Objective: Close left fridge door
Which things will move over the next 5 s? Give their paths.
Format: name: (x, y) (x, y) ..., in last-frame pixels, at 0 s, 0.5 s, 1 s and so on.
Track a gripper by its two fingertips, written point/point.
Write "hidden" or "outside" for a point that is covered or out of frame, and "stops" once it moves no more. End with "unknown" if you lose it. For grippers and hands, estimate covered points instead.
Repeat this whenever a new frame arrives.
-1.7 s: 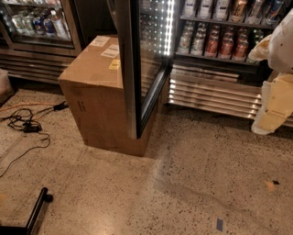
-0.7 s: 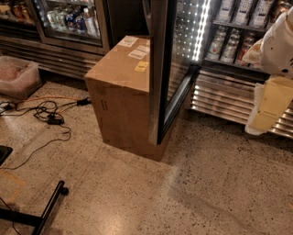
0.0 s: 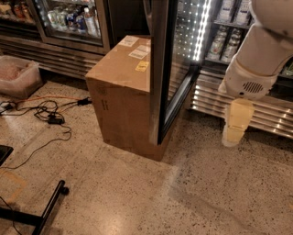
steel-framed glass fridge door: (173, 60) (173, 60) (173, 60) (173, 60) (173, 60) (173, 60) (173, 60) (173, 60) (204, 62) (233, 69) (244, 73)
robot gripper: (229, 144)/(221, 90) (223, 149)/(215, 99) (218, 155)/(214, 106) (216, 159)/(215, 110) (208, 163)/(205, 114) (188, 174)/(184, 123) (181, 175)/(176, 124) (179, 172)/(175, 120) (179, 171)/(175, 119) (178, 170)/(174, 119) (177, 161)/(173, 112)

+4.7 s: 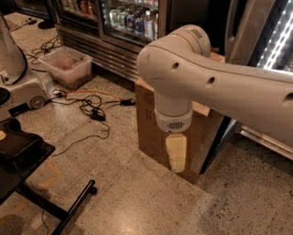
steel-framed glass fridge door: (243, 71) (245, 74) (248, 76) (250, 78) (250, 78) (250, 78) (235, 73) (214, 67) (192, 60) (171, 60) (158, 65)
robot gripper: (178, 170)/(174, 119) (176, 157)/(172, 108) (175, 143)/(171, 97) (172, 124)/(167, 81) (166, 106)/(162, 63) (164, 108)/(161, 67) (162, 109)/(160, 70) (162, 111)/(159, 72) (161, 113)/(158, 74) (161, 113)/(158, 74) (158, 113)/(156, 75)

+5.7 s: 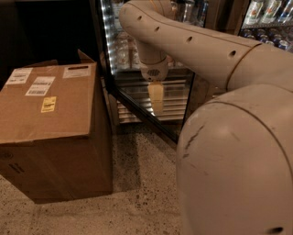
steel-framed glass fridge door: (162, 61) (164, 60) (163, 61) (144, 59) (124, 60) (120, 66) (118, 67) (115, 68) (111, 71) (106, 74) (101, 77)
robot gripper: (158, 113)/(155, 75) (159, 110)/(156, 81) (160, 102)/(159, 95) (160, 101)/(159, 96) (159, 101)/(158, 96) (159, 101)/(158, 96) (160, 101)/(159, 96) stops

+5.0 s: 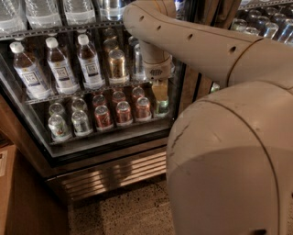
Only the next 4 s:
robot gripper: (162, 100)/(161, 95) (160, 106)/(160, 101) (161, 112)/(160, 107) (165, 135)/(164, 130) (166, 147)/(165, 142) (169, 149)/(168, 144) (174, 147)/(173, 142) (181, 149)/(179, 144) (189, 152)/(185, 146)

